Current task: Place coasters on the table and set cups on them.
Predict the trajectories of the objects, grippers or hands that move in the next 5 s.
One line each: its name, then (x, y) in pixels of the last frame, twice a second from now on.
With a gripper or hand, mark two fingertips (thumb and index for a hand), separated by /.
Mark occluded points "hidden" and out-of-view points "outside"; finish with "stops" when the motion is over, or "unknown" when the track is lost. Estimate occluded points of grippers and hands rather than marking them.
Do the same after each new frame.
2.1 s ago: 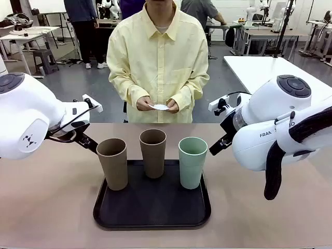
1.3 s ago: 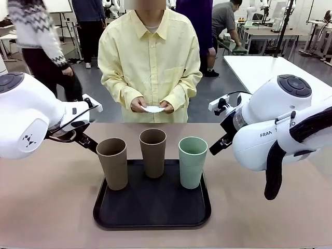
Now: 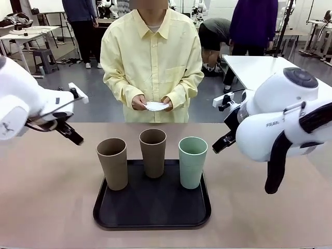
white paper coaster: (156, 106) (156, 106) (156, 105) (156, 101) (157, 104) (157, 106) (155, 105) (156, 107) (112, 118) (65, 147) (64, 148)
white paper coaster: (157, 106) (157, 106) (158, 105) (158, 101) (159, 104) (159, 106) (159, 105) (159, 107) (163, 105) (168, 104) (161, 106)
white paper coaster: (157, 106) (157, 106) (158, 105) (158, 101) (159, 104) (159, 106) (159, 105) (159, 107) (163, 106) (169, 104) (161, 106)
hand on the left: (146, 104)/(148, 108) (145, 104)/(148, 108) (146, 102)/(148, 106) (147, 101)/(150, 105) (147, 103)/(149, 106) (148, 104)/(150, 107) (146, 104)/(148, 107) (146, 105)/(149, 109) (106, 115)/(107, 118) (61, 143)/(54, 141) (96, 128)/(92, 129)
hand on the right: (164, 103)/(162, 108) (163, 103)/(163, 107) (163, 101)/(162, 106) (163, 98)/(157, 106) (161, 102)/(162, 107) (162, 104)/(162, 108) (161, 103)/(160, 108) (162, 105)/(161, 109) (166, 104)/(164, 108) (172, 103)/(169, 107) (164, 104)/(162, 108)
robot's left gripper: (81, 143)/(65, 129) (61, 144)/(48, 127) (45, 161)/(34, 141) (46, 158)/(34, 139) (52, 128)/(47, 130) (12, 115)/(16, 132) outside stops
robot's right gripper: (233, 140)/(215, 149) (262, 146)/(244, 158) (283, 146)/(262, 161) (282, 148)/(260, 160) (278, 141)/(270, 130) (303, 145)/(316, 123) (315, 157)/(326, 134) stops

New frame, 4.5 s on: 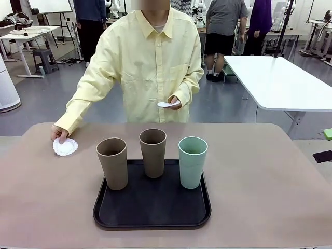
white paper coaster: (168, 104) (161, 106) (154, 107) (151, 107) (154, 107) (159, 106) (161, 107) stops
white paper coaster: (169, 104) (161, 106) (154, 107) (151, 107) (154, 107) (159, 106) (161, 107) stops
hand on the left: (61, 143)/(54, 141) (96, 128)/(92, 129) (130, 114)/(130, 116) (144, 108)/(145, 111) (147, 107)/(147, 110) (152, 106)/(152, 109) (154, 106)/(153, 109) (156, 106)/(155, 109) stops
hand on the right: (172, 103)/(169, 107) (164, 104)/(162, 108) (157, 105)/(154, 109) (154, 105)/(152, 109) (157, 104)/(155, 109) (163, 103)/(160, 109) (166, 103)/(163, 109) (169, 104)/(166, 109) stops
robot's left gripper: outside outside outside (6, 126)/(10, 139) (37, 142)/(40, 135) (57, 155)/(60, 140) (56, 154)/(59, 140) (63, 154)/(74, 135) (56, 144)/(70, 122) (64, 150)/(75, 134) (65, 151)/(76, 134)

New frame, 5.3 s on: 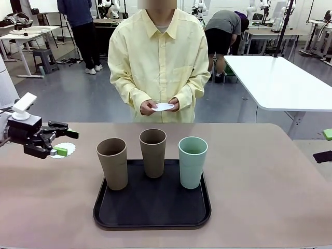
brown cup: (113, 163) (113, 163) (113, 163) (113, 163) (113, 163) (113, 163) (114, 163) (114, 163) (110, 150) (104, 134) (99, 118)
robot's left gripper: (66, 152)/(77, 136) (76, 166)/(88, 148) (90, 167)/(101, 149) (98, 168)/(109, 150) (101, 170)/(113, 153) (105, 175)/(118, 157) (111, 177)/(122, 162) (117, 172)/(120, 168) (109, 169)/(120, 154) (98, 130)/(107, 117) (97, 129)/(105, 116)

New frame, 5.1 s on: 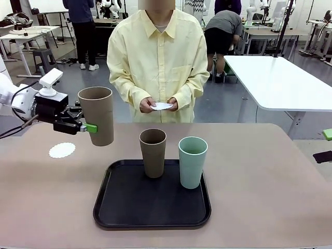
brown cup: (98, 115) (65, 110) (39, 101) (36, 100) (37, 103) (41, 112) (45, 119) (50, 126) (53, 130) (54, 132) (54, 133)
robot's left gripper: (97, 129)/(105, 116) (64, 123)/(71, 111) (39, 114)/(45, 103) (38, 113)/(43, 102) (39, 115)/(44, 104) (42, 123)/(48, 114) (46, 131)/(52, 121) (50, 138)/(57, 128) (53, 141)/(60, 131) (54, 144)/(62, 134) (52, 147)/(61, 135)

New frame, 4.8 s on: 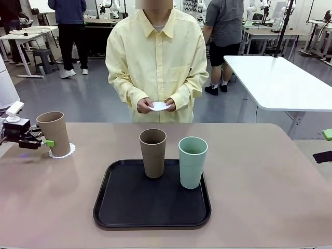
robot's left gripper: (54, 144)/(61, 134) (49, 150)/(59, 138) (43, 151)/(52, 138) (26, 140)/(35, 126) (21, 118)/(25, 104) (15, 125)/(19, 111) (12, 129)/(17, 115) (12, 129)/(17, 115) (13, 128)/(17, 115) (11, 138)/outside (11, 143)/outside

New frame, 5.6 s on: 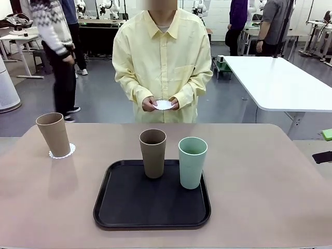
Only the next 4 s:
white paper coaster: (163, 105) (159, 104) (158, 104) (153, 105) (152, 114) hidden hidden hidden hidden
white paper coaster: (164, 105) (160, 104) (159, 104) (162, 104) (165, 102) (168, 100) (167, 100) (158, 101) (152, 102)
hand on the left: (157, 105)/(156, 108) (153, 104)/(152, 107) (151, 104)/(151, 107) (146, 103)/(148, 107) (144, 112)/(146, 116) (147, 130)/(144, 134) (151, 116)/(152, 120) (149, 104)/(149, 108) (148, 101)/(146, 104)
hand on the right: (172, 104)/(170, 108) (167, 104)/(165, 107) (166, 103)/(164, 107) (169, 102)/(166, 107) (171, 101)/(168, 105) (175, 99)/(171, 103) (174, 99)/(170, 103) (163, 99)/(160, 103) (157, 99)/(154, 104)

